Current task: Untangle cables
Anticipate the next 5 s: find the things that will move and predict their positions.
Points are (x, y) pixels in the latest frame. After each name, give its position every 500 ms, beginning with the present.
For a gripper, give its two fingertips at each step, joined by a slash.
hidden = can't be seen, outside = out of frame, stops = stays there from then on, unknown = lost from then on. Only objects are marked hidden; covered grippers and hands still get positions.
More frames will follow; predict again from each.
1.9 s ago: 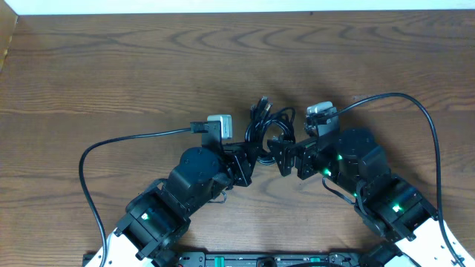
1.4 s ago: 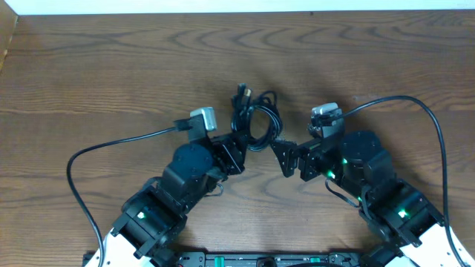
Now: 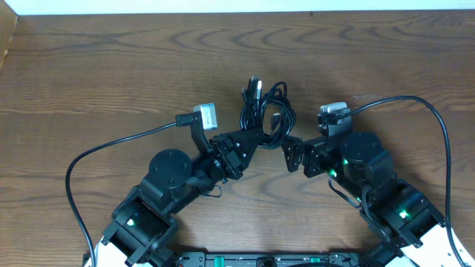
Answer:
black cable bundle: (266, 116) (268, 113) (272, 111) (272, 117) (271, 122) (272, 127) (275, 127) (274, 124) (272, 125) (271, 126) (269, 123)
robot's left gripper: (262, 132)/(264, 132) (245, 113)/(247, 113) (260, 127)/(261, 128) (262, 136)/(263, 138) (254, 133)/(254, 134) (256, 141)/(256, 143) (257, 139)/(257, 141) (259, 134)/(259, 136) (260, 136)/(260, 137) (256, 132)/(256, 134) (253, 130)/(253, 131)
robot's right gripper: (280, 136)/(316, 126) (285, 143)/(312, 131) (273, 167)/(295, 131) (272, 168)/(293, 127) (275, 163)/(294, 123) (277, 164)/(283, 146) (280, 154)/(280, 154) (292, 133)/(292, 133) (310, 119)/(310, 119) (325, 115)/(325, 115) (300, 140)/(330, 116)

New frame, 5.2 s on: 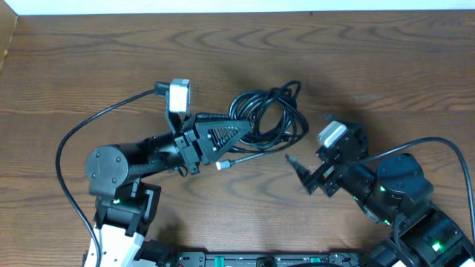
black cable bundle: (268, 122) (270, 123) (272, 129) (274, 136) (279, 146) (288, 162) (294, 168) (294, 171) (292, 166) (294, 156) (298, 149)
robot's left gripper: (250, 123)/(250, 125) (252, 122)/(253, 124) (256, 132)/(256, 134) (259, 142)/(259, 144) (261, 141)/(261, 142) (278, 163)/(278, 164) (283, 168)/(283, 170) (288, 169)/(288, 170) (287, 167)/(288, 168) (284, 154)/(285, 155) (280, 149)/(281, 150)
robot's right gripper: (287, 158)/(320, 123) (281, 157)/(314, 120) (313, 129)/(359, 111) (297, 156)/(334, 125) (301, 163)/(336, 125) (298, 172)/(319, 137) (299, 168)/(312, 144) (298, 167)/(305, 150) (304, 155)/(304, 155) (334, 129)/(334, 129) (360, 127)/(360, 127)

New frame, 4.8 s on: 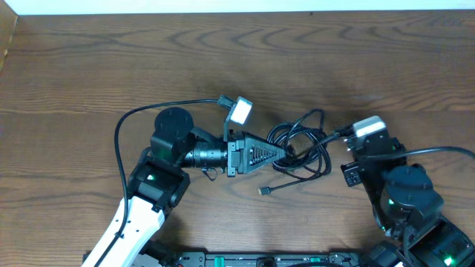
black cable bundle: (298, 151) (297, 148) (293, 149) (290, 152) (286, 155) (283, 157) (282, 160) (281, 162) (281, 162) stops
robot's left gripper: (283, 153)/(283, 154) (279, 148)/(280, 149) (276, 150)/(277, 152) (274, 156)/(274, 157) (273, 154)/(273, 156) (270, 157)/(271, 157) (271, 160)/(271, 160) (271, 163)/(272, 164) (272, 161)/(273, 162) stops
robot's right gripper: (355, 125)/(355, 125) (362, 129)/(362, 129) (357, 135)/(357, 135) (335, 132)/(371, 131) (320, 151)/(362, 130) (313, 163)/(336, 128) (306, 171)/(312, 141) (302, 164)/(303, 145) (305, 165)/(306, 158) (303, 173)/(303, 159) (297, 172)/(296, 159)

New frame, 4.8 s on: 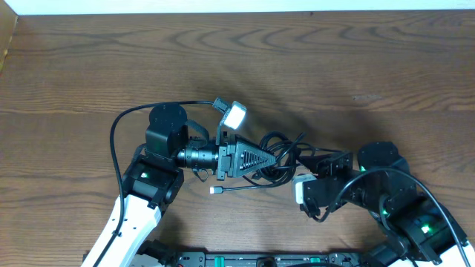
black cable bundle: (280, 159) (277, 159) (278, 156) (280, 152) (281, 149) (270, 146) (269, 157) (281, 170) (283, 176) (282, 176) (280, 170)
robot's left gripper: (275, 160)/(275, 161) (275, 163)/(275, 164) (274, 155)/(275, 157) (268, 145)/(270, 146) (265, 144)/(266, 145) (253, 139)/(254, 139) (256, 144)/(257, 145) (272, 165)/(273, 166) (279, 175)/(280, 176) (279, 171)/(279, 173) (259, 153)/(260, 154)
robot's right gripper: (299, 174)/(299, 160) (294, 166)/(294, 166) (295, 151)/(295, 151) (324, 144)/(324, 144) (364, 129)/(364, 129) (367, 133)/(377, 132) (328, 155)/(363, 130) (307, 169)/(318, 142) (297, 170)/(300, 155) (298, 162)/(298, 162) (316, 140)/(316, 140)

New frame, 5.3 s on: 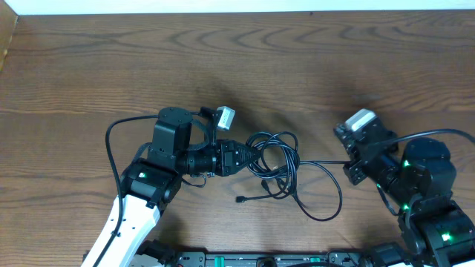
black cable bundle: (279, 165) (274, 165) (281, 173) (286, 180) (286, 179) (284, 163) (279, 159) (275, 155) (283, 162) (287, 165) (296, 171)
robot's left gripper: (259, 153)/(260, 153) (260, 154)/(261, 155) (266, 165)/(267, 167) (274, 176)/(274, 178) (276, 170)/(276, 173) (261, 157)/(262, 157) (252, 153)/(253, 153) (265, 153)/(266, 154) (271, 159)/(272, 160) (277, 163)/(278, 164) (286, 174)/(287, 175)
robot's right gripper: (338, 129)/(338, 129) (316, 151)/(348, 116) (306, 170)/(317, 137) (299, 176)/(303, 151) (299, 166)/(299, 166) (311, 128)/(311, 128) (321, 126)/(336, 110) (313, 148)/(344, 113) (309, 144)/(336, 105) (298, 141)/(322, 102) (301, 115)/(334, 84)

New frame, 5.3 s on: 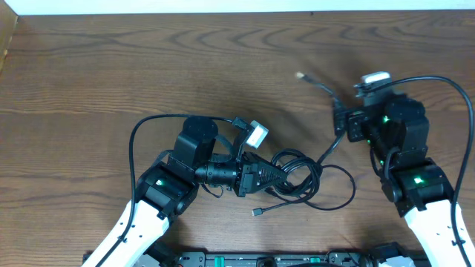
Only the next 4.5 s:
black cable bundle: (301, 174) (300, 174) (290, 157) (292, 156) (295, 159) (298, 166) (298, 172) (297, 173) (298, 176) (298, 179)
robot's left gripper: (287, 177)/(287, 178) (290, 172)/(290, 173) (281, 156)/(282, 157) (282, 157)/(283, 158) (285, 161)/(286, 163) (286, 172)/(286, 174) (286, 179)/(285, 181) (286, 178)/(285, 180) (277, 151)/(277, 177) (280, 155)/(280, 179)
robot's right gripper: (336, 102)/(379, 92) (336, 134)/(377, 126) (327, 135)/(366, 121) (319, 160)/(352, 127) (310, 177)/(334, 137) (311, 174)/(325, 145) (308, 181)/(313, 162) (311, 171)/(311, 171) (313, 169)/(313, 169) (311, 173)/(311, 173)

